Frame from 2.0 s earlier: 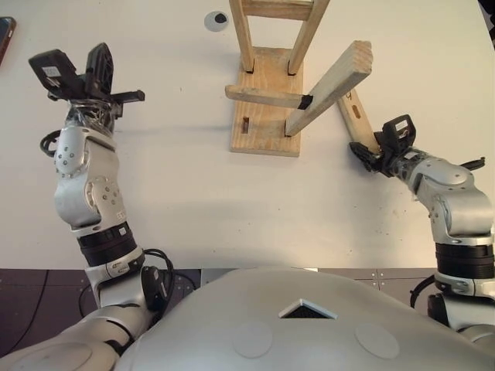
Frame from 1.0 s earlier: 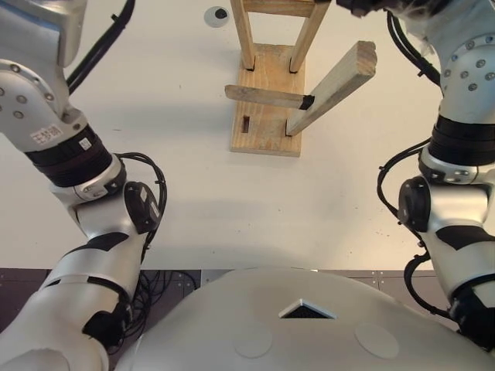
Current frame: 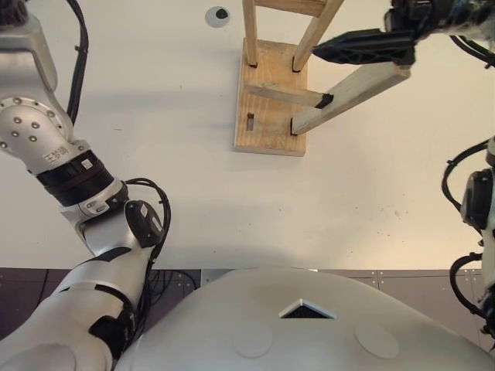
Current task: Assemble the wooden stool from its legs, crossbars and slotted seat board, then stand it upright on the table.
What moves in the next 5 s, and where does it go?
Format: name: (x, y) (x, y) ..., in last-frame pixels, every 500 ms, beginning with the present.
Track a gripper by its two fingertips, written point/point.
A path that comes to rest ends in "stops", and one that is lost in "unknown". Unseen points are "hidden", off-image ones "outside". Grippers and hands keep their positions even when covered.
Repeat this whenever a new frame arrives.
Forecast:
wooden leg with taped tip: hidden (178, 13) (192, 50) (188, 64) (193, 67) (205, 75) (209, 82) (210, 89) (215, 71) (207, 61) (205, 59)
wooden stool assembly: (294, 69) (285, 70) (285, 70) (285, 69) (284, 69) (278, 73) (277, 74) (278, 74) (272, 59) (266, 55) (266, 54)
left gripper: outside outside (205, 0)/(220, 5) (198, 0)/(211, 6) (208, 0)/(220, 13) (239, 25)/(245, 51) (248, 40)/(253, 69) (247, 48)/(252, 77) (244, 11)/(257, 48) (195, 1)/(231, 9) (180, 0)/(216, 0)
right gripper: (312, 51)/(318, 46) (362, 15)/(367, 11) (333, 67)/(332, 36) (319, 86)/(318, 49) (317, 84)/(317, 50) (313, 91)/(312, 57) (312, 95)/(313, 61) (302, 102)/(305, 66) (299, 67)/(307, 35) outside (239, 46)/(241, 32)

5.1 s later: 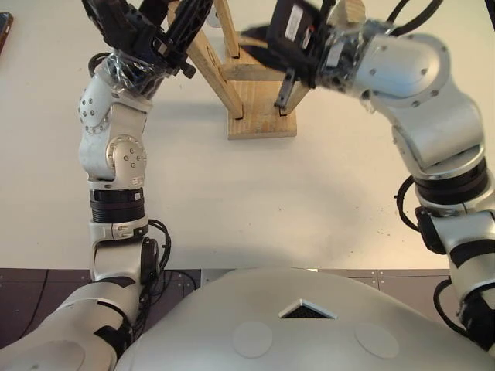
wooden leg with taped tip: (206, 59) (216, 61) (227, 63) (233, 63) (225, 55) (228, 49) (246, 47) (264, 45) (265, 44) (254, 44) (254, 44)
wooden stool assembly: (267, 54) (270, 54) (273, 54) (276, 55) (282, 59) (292, 65) (312, 74) (331, 83) (329, 90) (313, 97) (313, 96)
left gripper: (179, 0)/(214, 0) outside outside outside outside (220, 54)/(239, 69) (225, 83)/(246, 103) (230, 113)/(253, 137) (240, 127)/(262, 151) (254, 132)/(272, 152) (244, 130)/(255, 152)
right gripper: (239, 46)/(241, 32) (256, 37)/(260, 21) (274, 28)/(279, 9) (286, 20)/(293, 0) (277, 10)/(291, 0) (272, 4)/(290, 0) outside outside outside (345, 160)/(342, 134) (341, 179)/(350, 151)

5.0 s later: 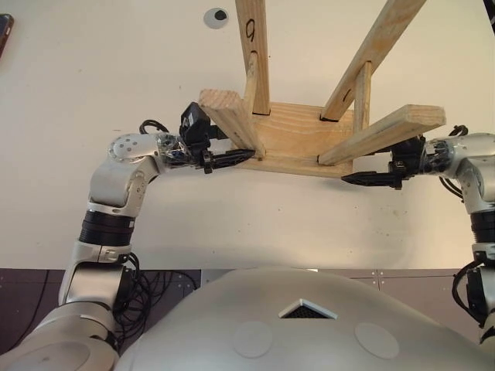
wooden leg with taped tip: (254, 44) (249, 46) (251, 53) (254, 48) (253, 48) (253, 48) (254, 52) (251, 63) (251, 59) (251, 50) (286, 60)
wooden stool assembly: (313, 96) (309, 85) (302, 70) (300, 71) (299, 71) (298, 70) (302, 71) (309, 36) (308, 25) (305, 23) (331, 32)
left gripper: (244, 130)/(255, 152) (251, 127)/(260, 141) (246, 63)/(252, 61) (164, 39)/(191, 40) (194, 90)/(214, 121) (225, 85)/(241, 120) (234, 81)/(247, 102) (207, 16)/(224, 20) (173, 0)/(191, 2) (141, 0)/(156, 5) (114, 17)/(131, 9)
right gripper: (341, 179)/(350, 151) (334, 154)/(340, 140) (328, 100)/(329, 106) (381, 53)/(382, 41) (363, 123)/(377, 102) (337, 133)/(354, 114) (342, 130)/(356, 113) (397, 26)/(403, 23) (397, 0)/(404, 0) (381, 0)/(392, 0) (414, 0)/(429, 0)

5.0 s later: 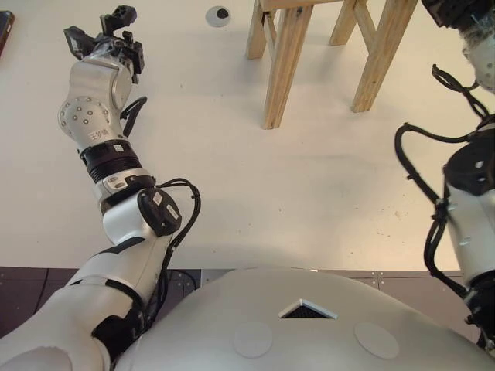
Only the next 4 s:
wooden leg with taped tip: (286, 60) (276, 62) (271, 63) (273, 63) (269, 62) (257, 59) (250, 57) (244, 56) (244, 56)
wooden stool assembly: (331, 32) (325, 36) (322, 37) (324, 36) (321, 36) (305, 32) (297, 30) (293, 30) (293, 30)
left gripper: (114, 17)/(131, 9) (117, 21)/(134, 13) (125, 46)/(145, 37) (139, 53)/(147, 49) (166, 57)/(170, 54) (171, 44)/(176, 41) (170, 40)/(174, 36) (166, 51)/(171, 48) (170, 57)/(175, 55)
right gripper: (414, 0)/(429, 0) (436, 0)/(452, 0) (460, 6)/(476, 22) (419, 55)/(430, 64) (393, 51)/(405, 56) (380, 26)/(393, 29) (375, 19)/(389, 20) (372, 33)/(387, 33) (394, 53)/(408, 55)

